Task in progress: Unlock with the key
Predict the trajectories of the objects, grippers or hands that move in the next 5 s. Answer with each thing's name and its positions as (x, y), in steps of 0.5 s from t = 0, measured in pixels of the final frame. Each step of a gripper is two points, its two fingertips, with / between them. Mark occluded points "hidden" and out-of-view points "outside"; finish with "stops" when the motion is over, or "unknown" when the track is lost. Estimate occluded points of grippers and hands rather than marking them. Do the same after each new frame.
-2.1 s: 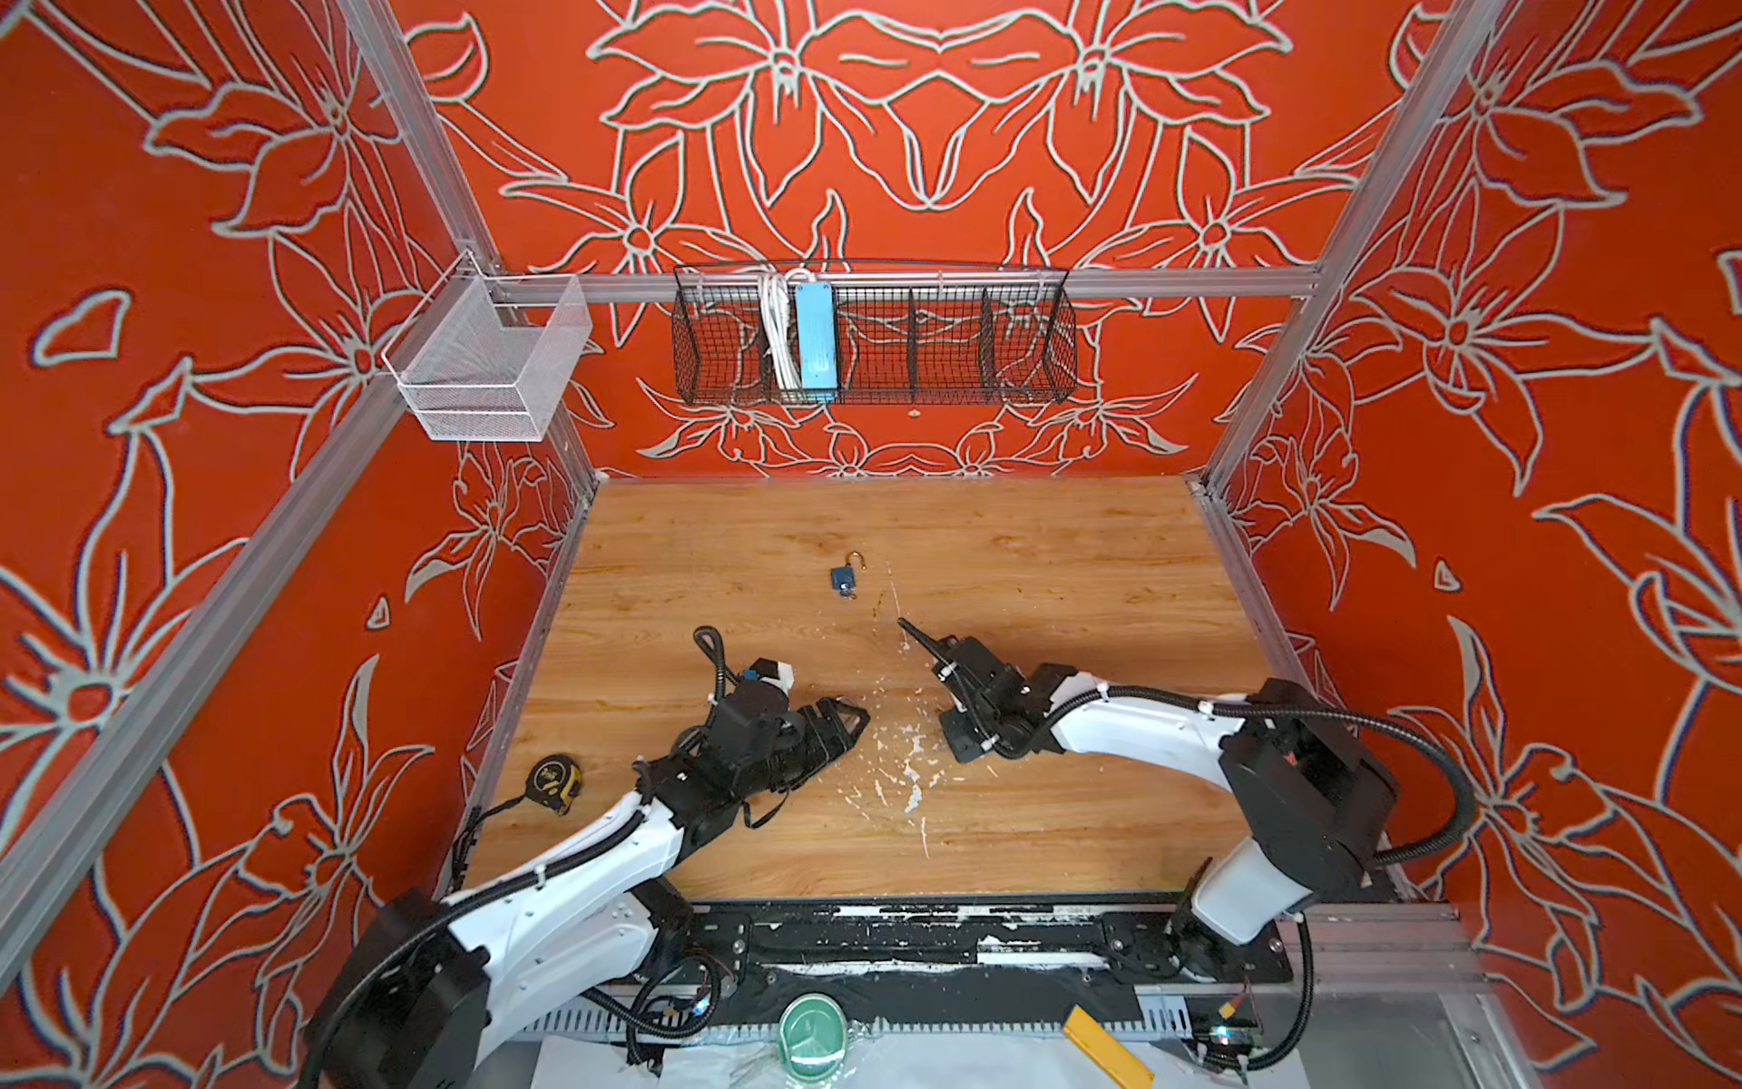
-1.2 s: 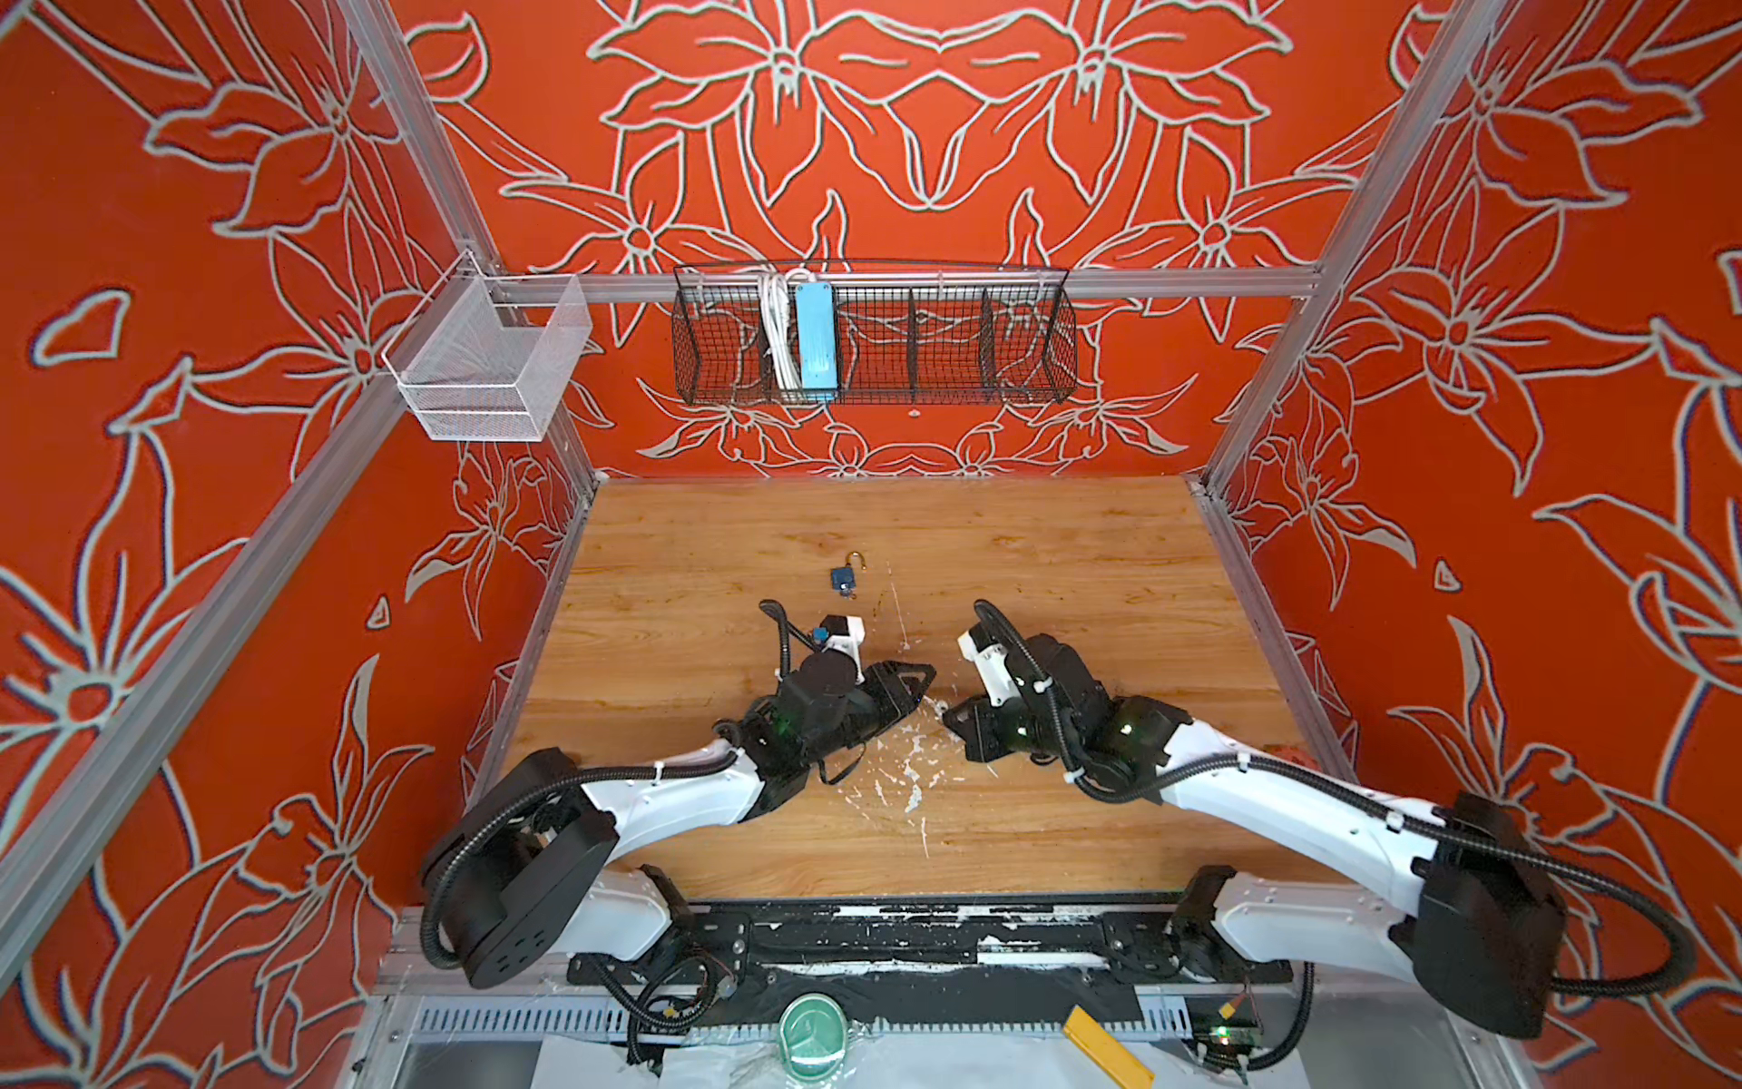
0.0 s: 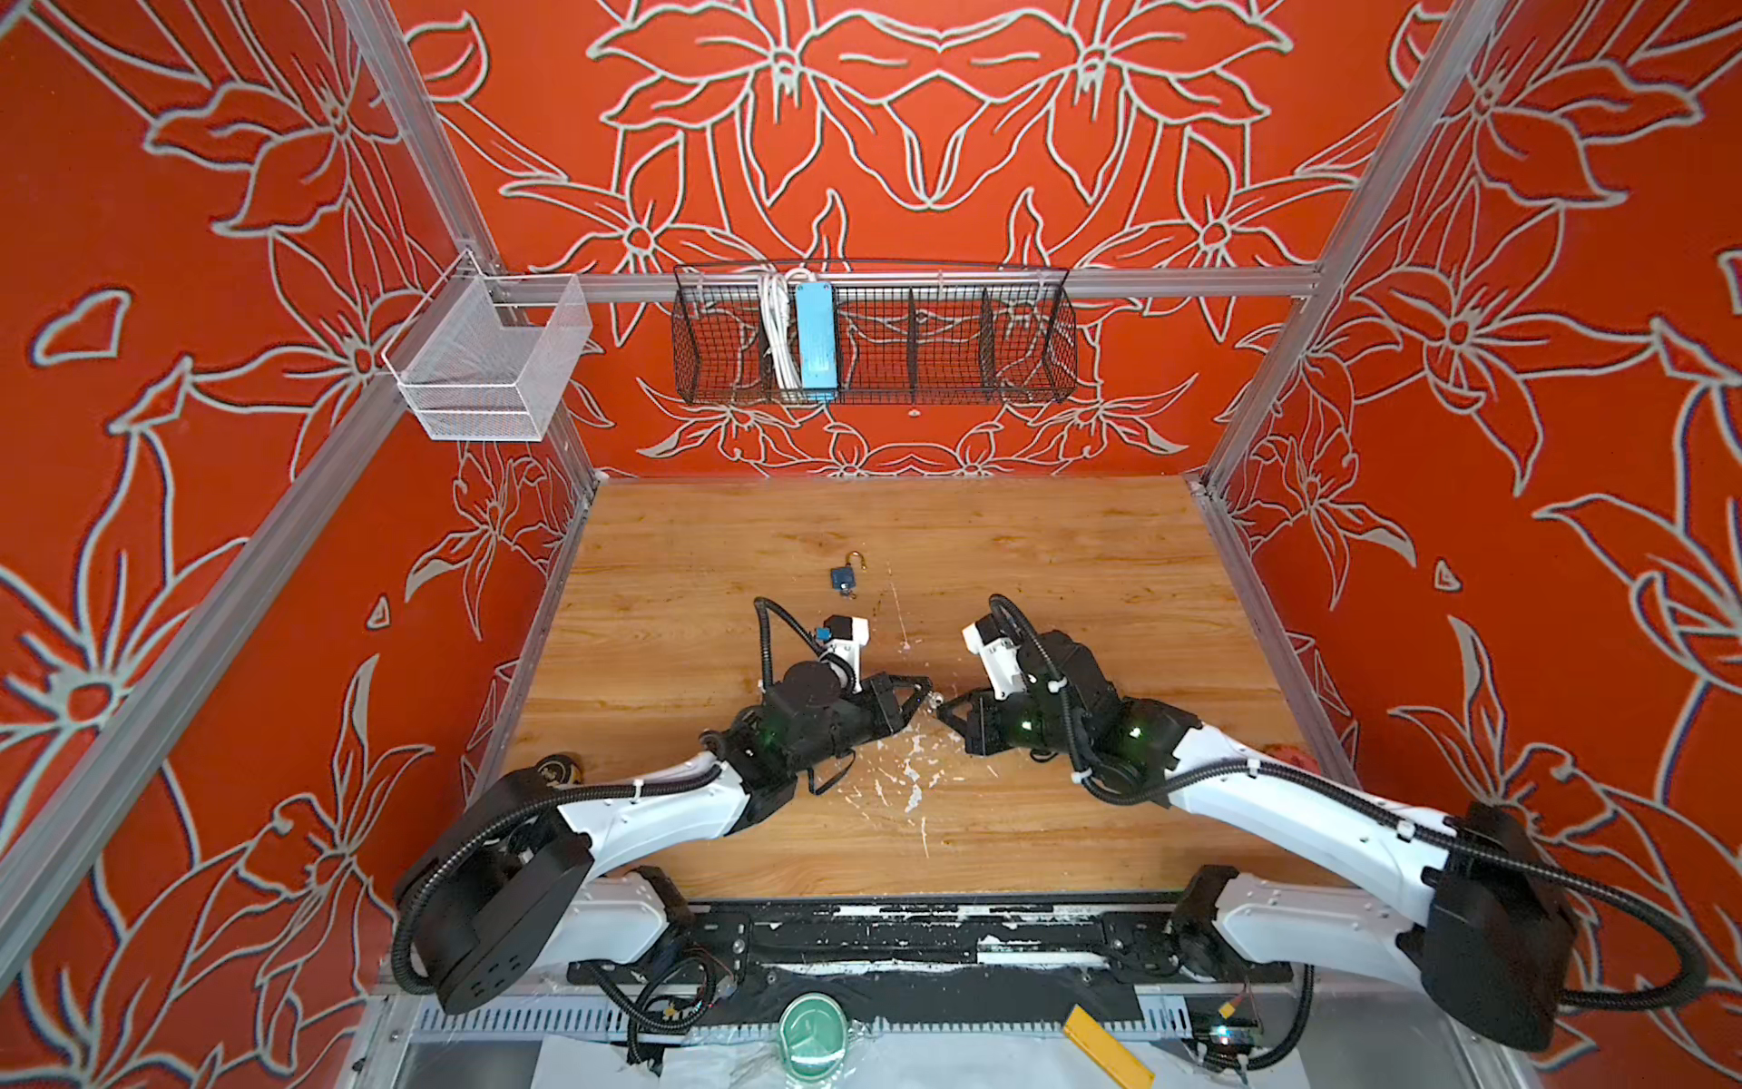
small silver key: (931, 700) (929, 695) (939, 697) (947, 705) (947, 705) (946, 708) (945, 712) (948, 720) (953, 732) stops
robot's left gripper: (927, 686)/(930, 685) (925, 688)/(925, 688) (932, 688)/(932, 688) (943, 697)/(943, 697) (945, 701)/(945, 701) (944, 696)/(944, 696) (905, 675)/(947, 691) (800, 691)/(863, 685) (788, 743)/(849, 752) (787, 736)/(847, 748) (812, 761)/(867, 767)
robot's right gripper: (938, 713)/(939, 713) (934, 716)/(950, 713) (960, 719)/(993, 703) (946, 727)/(963, 703) (940, 732)/(950, 716) (941, 721)/(942, 718) (945, 717)/(946, 715) (955, 737)/(956, 735) stops

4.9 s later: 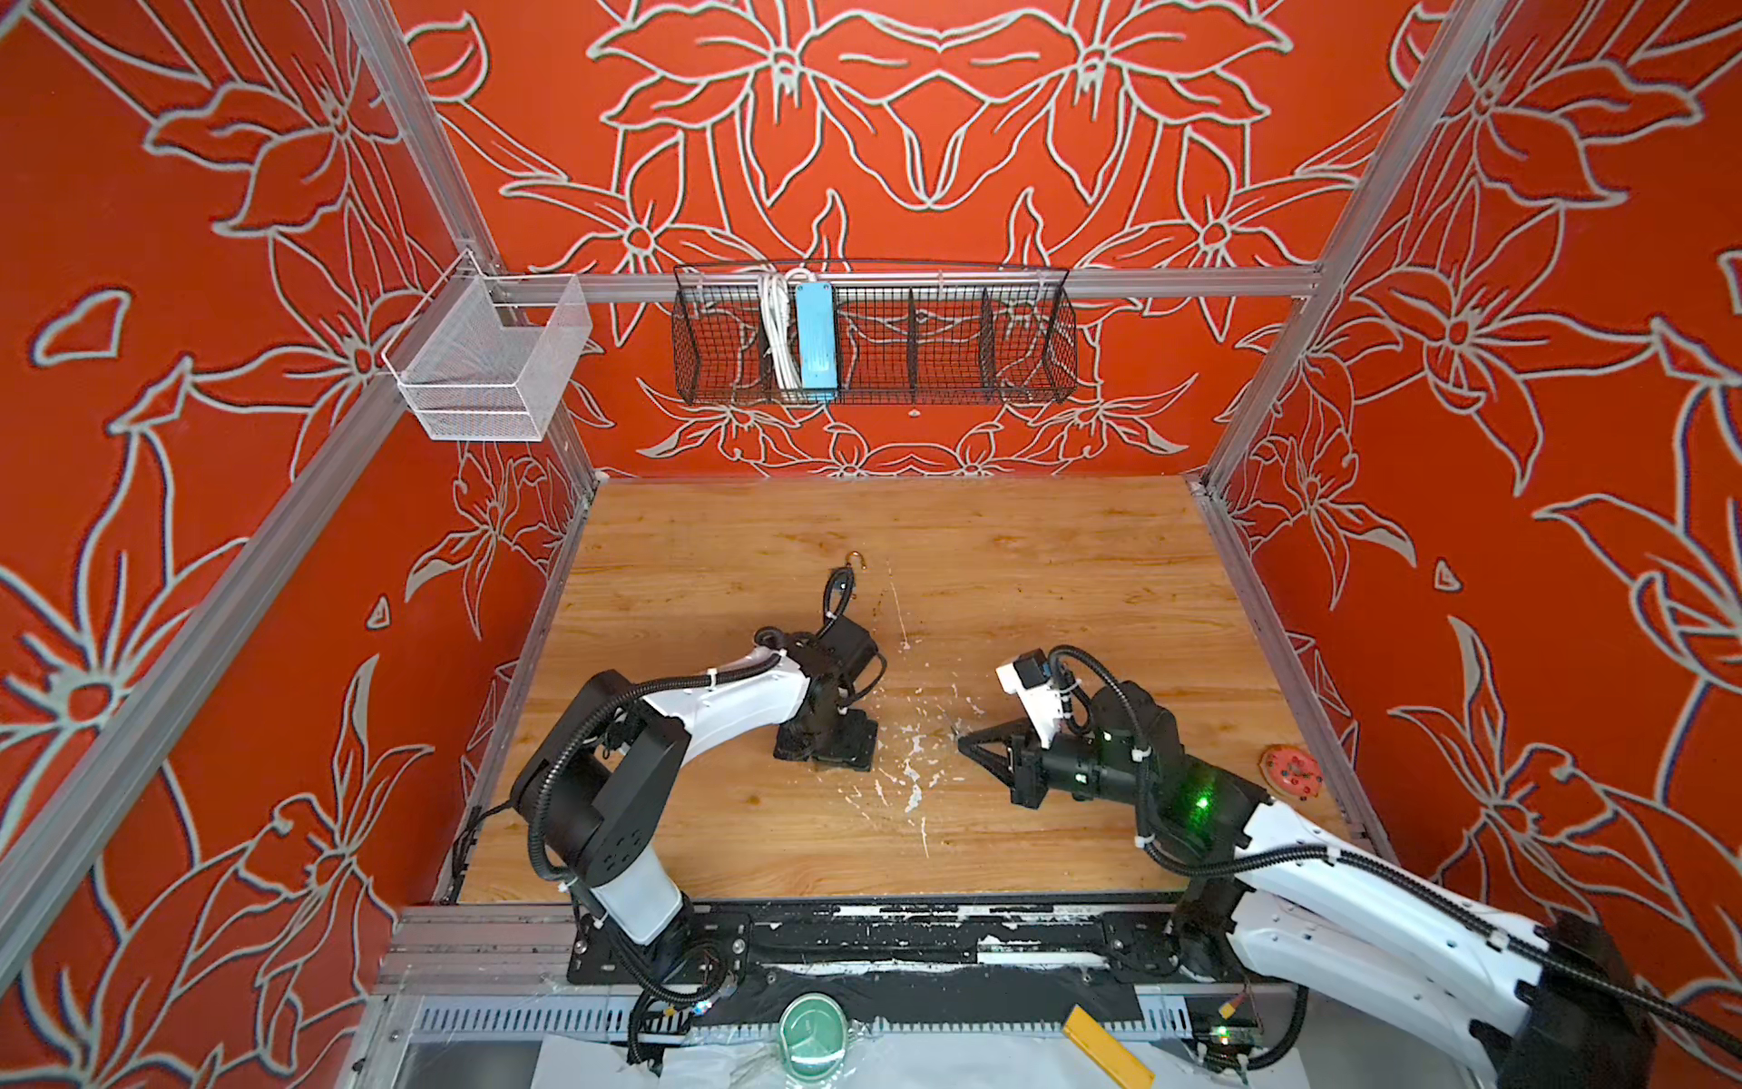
brass padlock with long shackle: hidden hidden (830, 743) (833, 741) hidden hidden (848, 670) stops
small silver key: (953, 738) (955, 738) (961, 743) (969, 751) (966, 749) (973, 738) (933, 735) (918, 725) (907, 727) stops
robot's left gripper: (812, 758)/(866, 765) (808, 759)/(864, 749) (814, 765)/(857, 740) (823, 761)/(852, 741) (826, 741)/(857, 721) (861, 712)/(884, 690) (864, 693)/(883, 670) stops
robot's right gripper: (959, 746)/(960, 744) (960, 745)/(962, 744) (966, 748)/(967, 747) (977, 758)/(978, 757) (974, 754)/(976, 753) (985, 735)/(987, 734) (937, 739)/(939, 739) (925, 731)/(927, 730) (912, 732)/(914, 731) stops

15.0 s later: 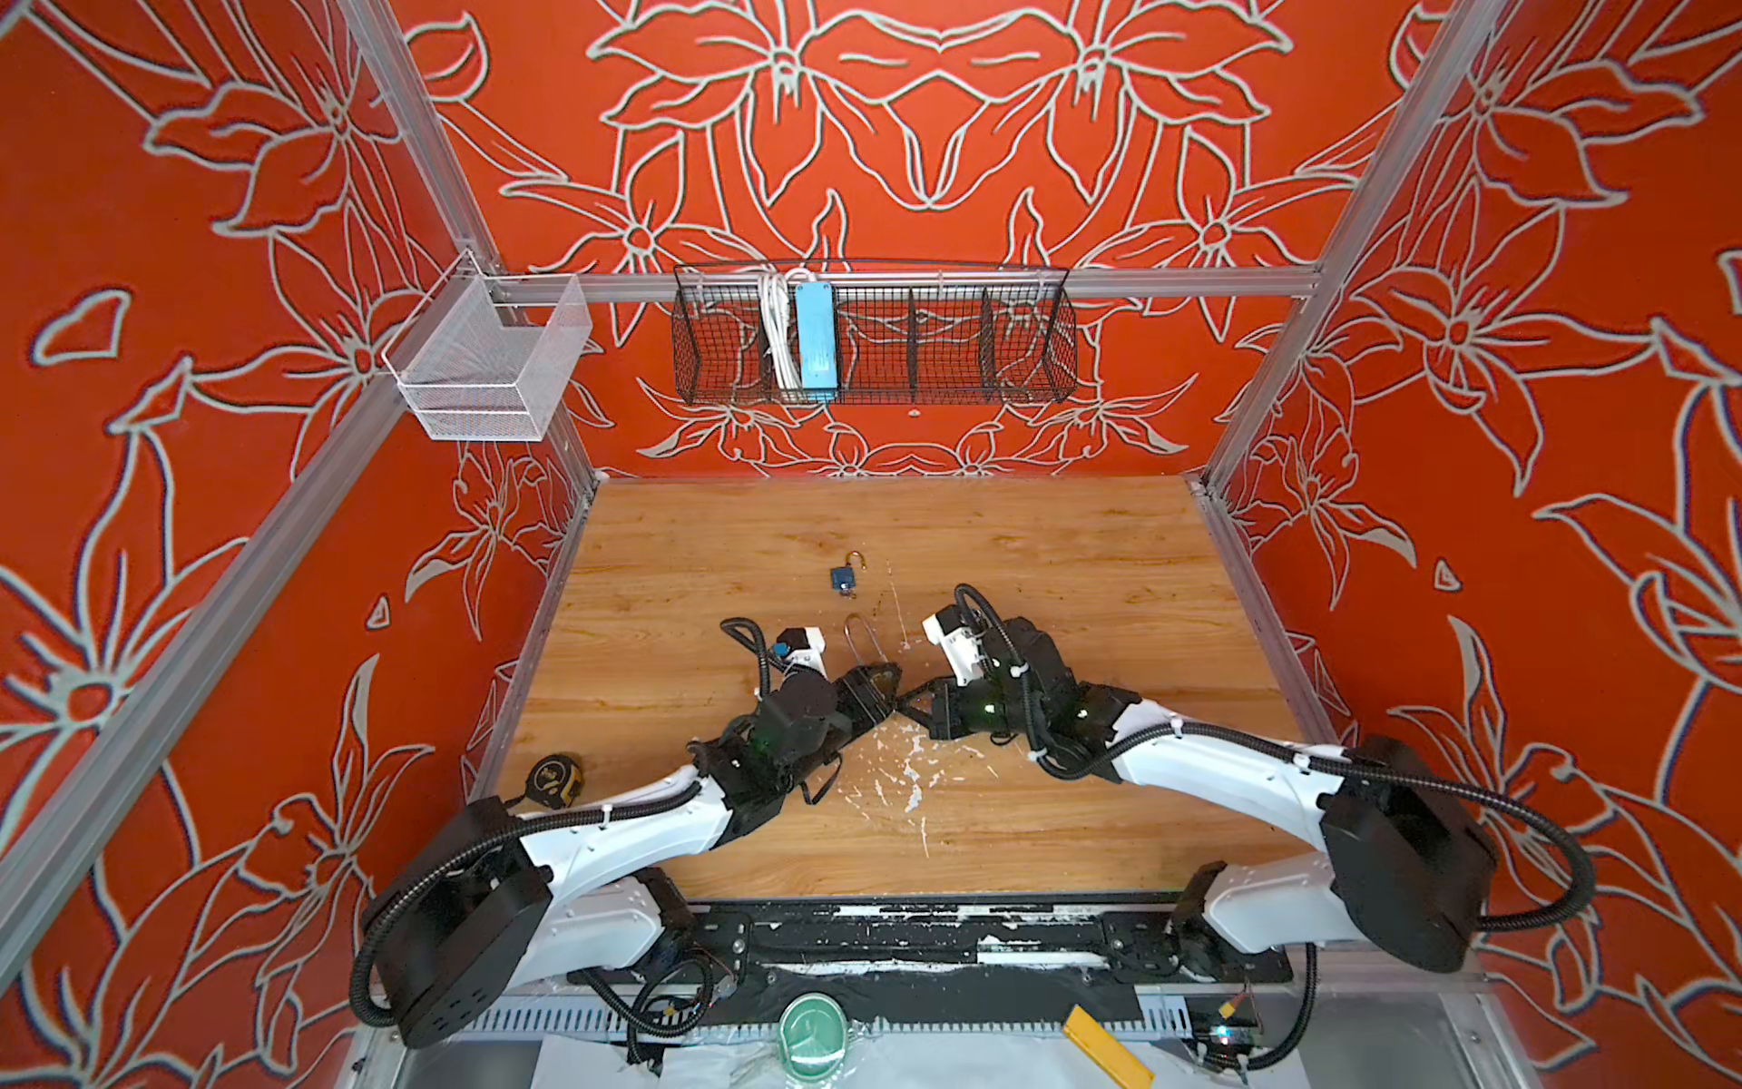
brass padlock with long shackle: (871, 656) (871, 650) (869, 647) (865, 645) (874, 655) (884, 666) (896, 675) (911, 682) (917, 677) (933, 662) (947, 631)
small silver key: (890, 700) (886, 696) (881, 694) (877, 695) (880, 711) (883, 728) (890, 741) (904, 747) (906, 736) hidden hidden
robot's left gripper: (878, 688)/(900, 673) (874, 678)/(895, 669) (872, 674)/(892, 669) (866, 668)/(885, 665) (869, 671)/(890, 667) (874, 699)/(897, 703) (892, 702)/(911, 711) (901, 705)/(918, 715) (906, 699)/(925, 707) (899, 670)/(929, 676) (905, 649)/(940, 656)
robot's right gripper: (897, 702)/(898, 701) (890, 697)/(891, 697) (886, 696)/(887, 696) (880, 692)/(880, 692) (889, 691)/(897, 689) (926, 663)/(955, 655) (921, 644)/(941, 637) (913, 641)/(930, 637) (914, 638)/(938, 639) (944, 647)/(981, 649) (985, 667)/(1028, 667)

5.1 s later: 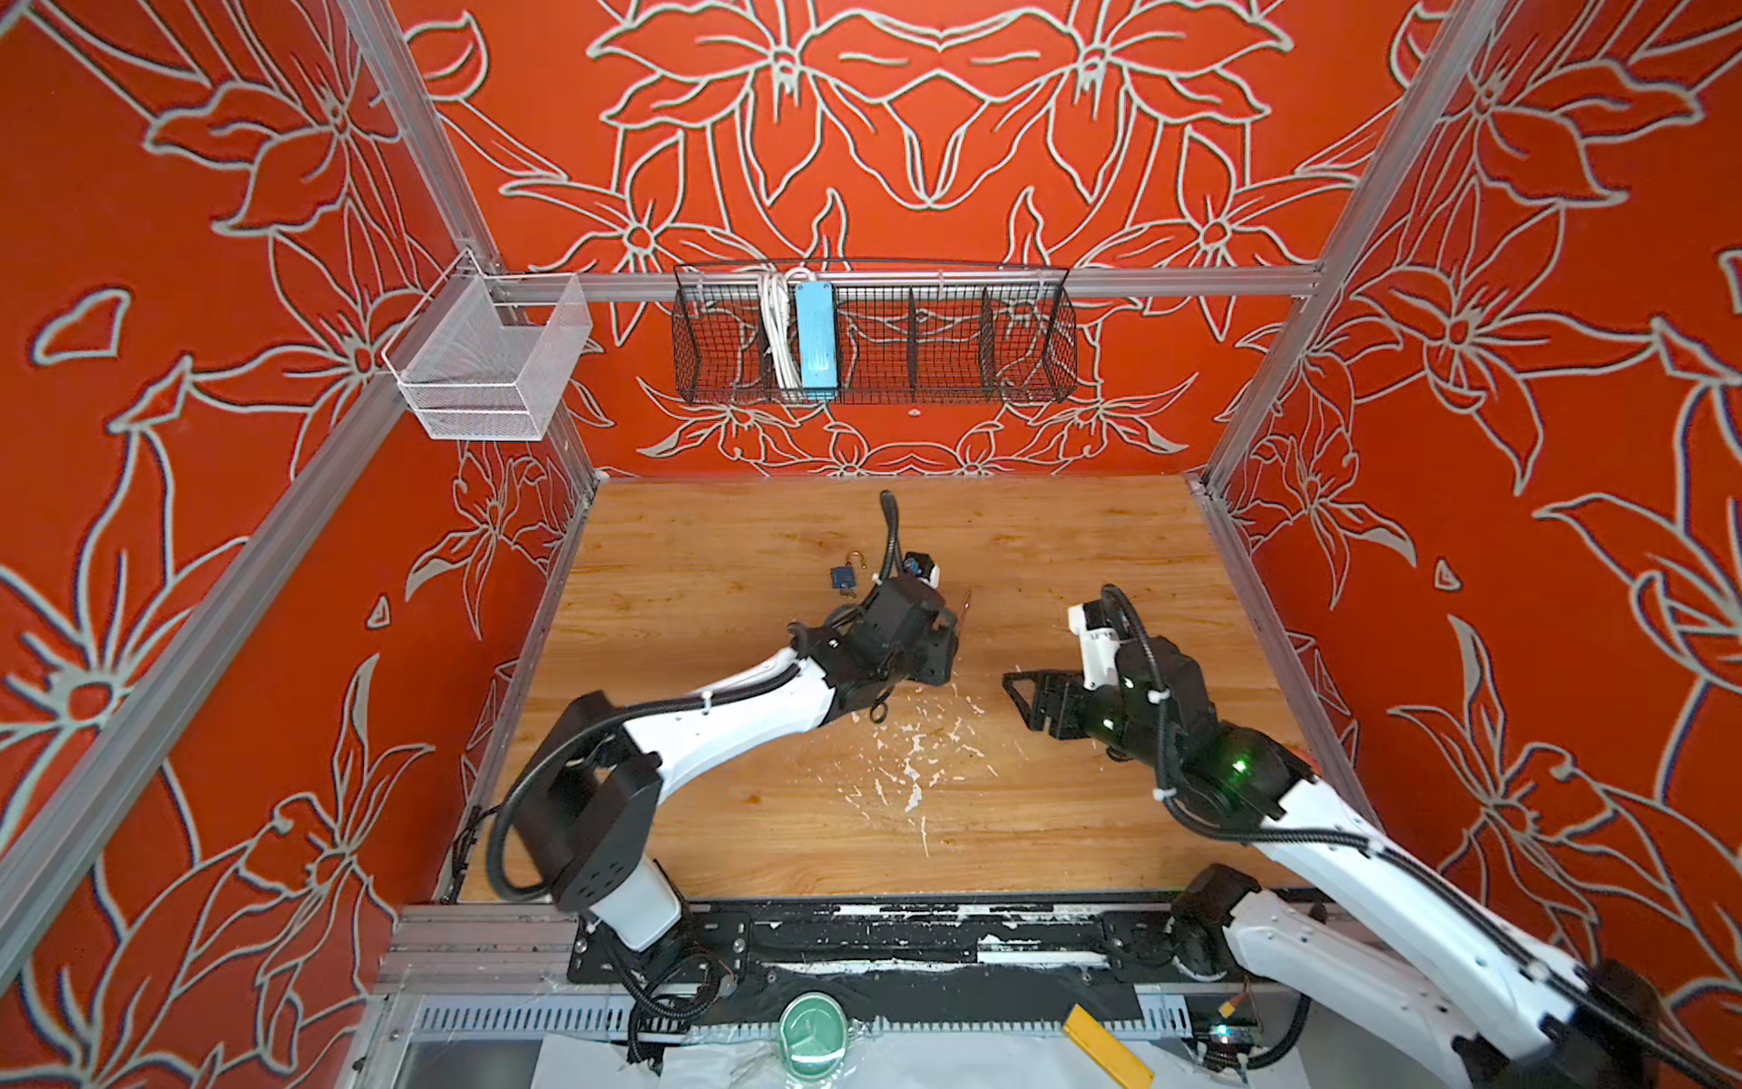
brass padlock with long shackle: (950, 623) (996, 584) (984, 577) hidden hidden hidden hidden (931, 580) stops
robot's left gripper: (919, 634)/(954, 642) (980, 588)/(1012, 590) (949, 575)/(980, 575) (912, 587)/(942, 586) (902, 571)/(958, 572) (764, 592)/(835, 592) (610, 696)/(681, 670) (645, 664)/(705, 645) (675, 655)/(735, 649) stops
robot's right gripper: (1006, 679)/(1050, 678) (1032, 716)/(1085, 715) (1032, 727)/(1086, 724) (1031, 727)/(1084, 724) (1037, 673)/(1093, 678) (1115, 625)/(1173, 650) (1135, 662)/(1203, 679) (1096, 656)/(1159, 656) (1093, 637)/(1156, 635) stops

